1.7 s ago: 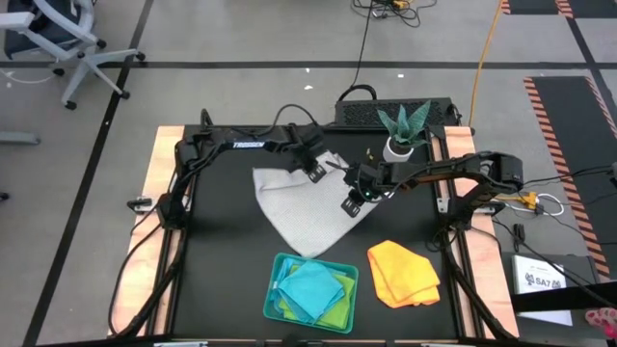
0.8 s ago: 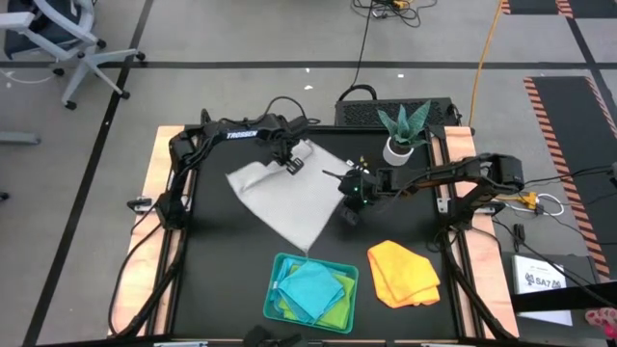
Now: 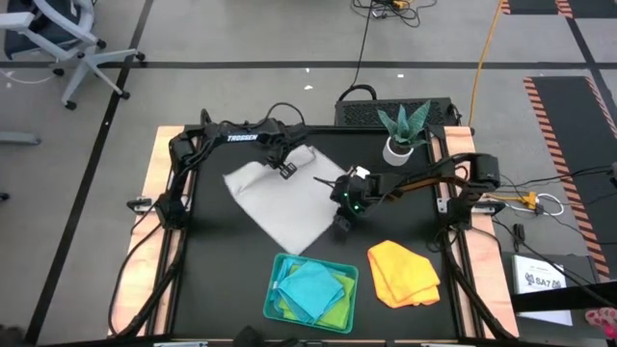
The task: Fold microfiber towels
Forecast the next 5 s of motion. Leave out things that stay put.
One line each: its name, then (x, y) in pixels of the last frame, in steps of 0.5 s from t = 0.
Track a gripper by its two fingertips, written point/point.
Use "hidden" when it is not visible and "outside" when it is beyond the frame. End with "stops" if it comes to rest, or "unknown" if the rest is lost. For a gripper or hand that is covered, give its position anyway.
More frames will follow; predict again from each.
light gray microfiber towel: (289, 194) (300, 200) (304, 201) (304, 201) (304, 202) (312, 202) stops
robot's left gripper: (272, 163)/(273, 163) (252, 159)/(252, 159) (279, 156)/(280, 157) (279, 168)/(279, 169) (270, 187)/(270, 187) (273, 201)/(274, 201) (281, 200)/(281, 200) (272, 159)/(273, 160) (268, 151)/(269, 152) (264, 148)/(265, 149) (265, 149)/(272, 154)
robot's right gripper: (338, 218)/(338, 218) (360, 224)/(360, 224) (356, 205)/(356, 205) (351, 215)/(351, 215) (355, 216)/(355, 216) (359, 198)/(359, 198) (359, 185)/(359, 185) (361, 176)/(361, 176) (366, 167)/(366, 166) (367, 173)/(372, 170) (366, 173)/(372, 171)

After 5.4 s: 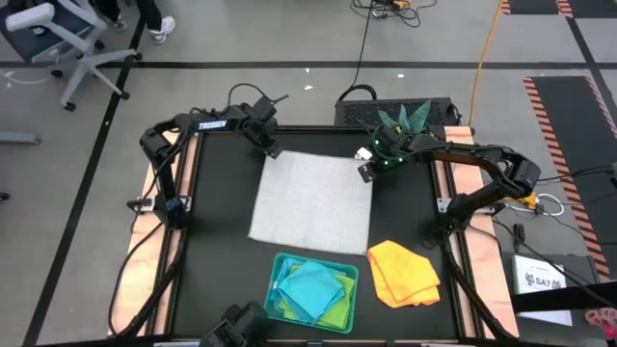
plant in white pot: (401, 135) (401, 135) (401, 135) (402, 134) (404, 131) (406, 127) stops
robot's left gripper: (267, 146)/(275, 152) (268, 150)/(276, 156) (271, 153)/(272, 153) (272, 155)/(273, 156) (272, 156)/(272, 156) (271, 155)/(272, 155) (269, 153)/(270, 153) (269, 152)/(269, 153) (271, 137)/(271, 137) (271, 139)/(271, 139) (266, 150)/(266, 150)
robot's right gripper: (366, 173)/(371, 170) (364, 171)/(369, 168) (364, 171)/(369, 168) (368, 167)/(374, 164) (368, 161)/(374, 159) (362, 166)/(368, 164) (364, 163)/(365, 163) (368, 160)/(368, 160) (373, 147)/(373, 147) (372, 157)/(372, 157) (365, 172)/(365, 172)

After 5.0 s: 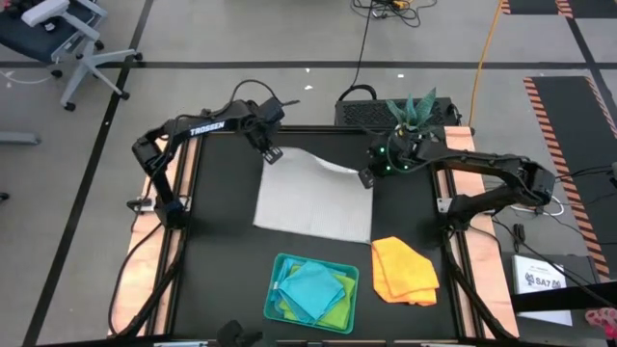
light gray microfiber towel: (313, 198) (313, 204) (313, 212) stops
robot's left gripper: (266, 150)/(266, 150) (265, 171)/(265, 171) (260, 199)/(260, 199) (257, 217)/(257, 217) (255, 222)/(257, 225) (252, 225)/(254, 229) (246, 221)/(249, 225) (248, 227)/(250, 231) (255, 229)/(257, 232) stops
robot's right gripper: (365, 172)/(365, 172) (365, 197)/(365, 197) (366, 223)/(366, 223) (373, 236)/(373, 236) (370, 238)/(370, 238) (369, 237)/(369, 237) (366, 235)/(366, 235) (363, 233)/(363, 233) (360, 233)/(360, 233) (365, 220)/(365, 220) (365, 222)/(365, 222)

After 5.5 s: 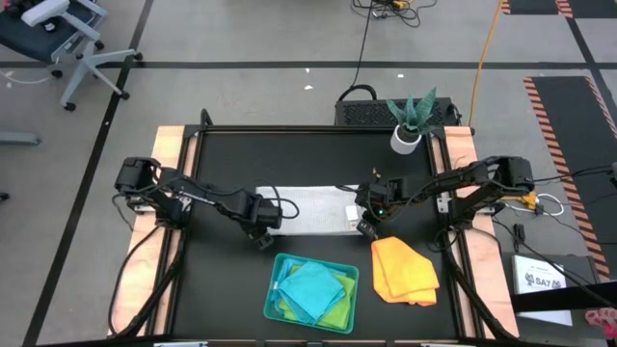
robot's left gripper: (255, 226)/(259, 232) (253, 227)/(258, 235) (249, 193)/(257, 197) (249, 186)/(257, 191) (251, 183)/(258, 188) (247, 191)/(254, 196) (250, 203)/(256, 207) (246, 215)/(253, 220) (249, 214)/(255, 220) (262, 201)/(268, 207) (263, 199)/(269, 205)
robot's right gripper: (365, 222)/(365, 222) (365, 222)/(365, 222) (362, 222)/(362, 222) (359, 206)/(360, 206) (362, 187)/(366, 185) (360, 196)/(363, 194) (361, 221)/(365, 219) (369, 230)/(373, 228) (369, 233)/(373, 232) (367, 231)/(371, 230) (362, 224)/(365, 223)

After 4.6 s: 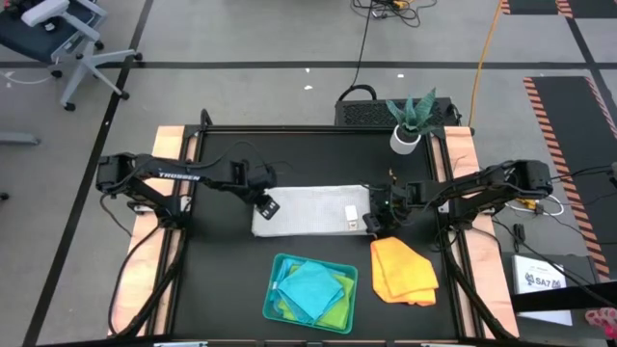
light gray microfiber towel: (312, 211) (312, 210) (311, 209) (310, 209) (309, 208) (301, 210) (292, 212) (288, 212) stops
robot's left gripper: (263, 200)/(269, 206) (263, 198)/(269, 204) (267, 189)/(273, 196) (267, 191)/(272, 197) (262, 191)/(268, 197) (248, 187)/(255, 193) (226, 185)/(234, 191) (218, 185)/(227, 190) stops
robot's right gripper: (367, 230)/(370, 229) (362, 224)/(365, 224) (363, 222)/(363, 222) (367, 214)/(367, 214) (361, 213)/(361, 213) (334, 207)/(334, 207) (304, 209)/(304, 209) (285, 211)/(285, 211) (269, 212)/(269, 212) (270, 226)/(270, 226) (264, 228)/(264, 222)

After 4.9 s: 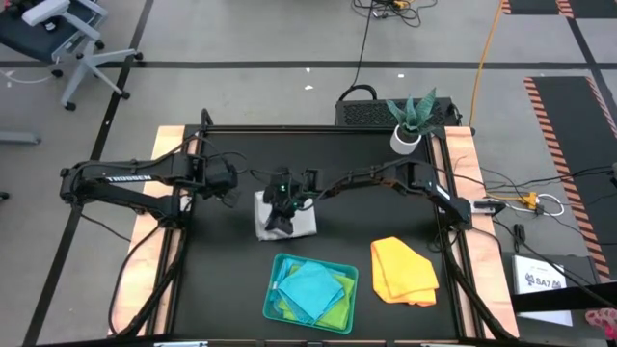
robot's left gripper: (217, 186)/(225, 191) (227, 182)/(236, 186) (249, 193)/(257, 197) (248, 200)/(255, 204) (254, 196)/(261, 199) (254, 201)/(260, 204) (255, 198)/(255, 198) (253, 198)/(254, 198) (252, 194)/(258, 197) (254, 190)/(260, 194) (256, 196)/(262, 199)
robot's right gripper: (266, 229)/(266, 225) (258, 221)/(258, 212) (264, 224)/(263, 215) (281, 226)/(280, 221) (301, 228)/(301, 228) (298, 228)/(298, 228) (300, 229)/(300, 229) (302, 227)/(302, 227) (299, 220)/(299, 216) (298, 208)/(298, 204) (311, 203)/(313, 199)

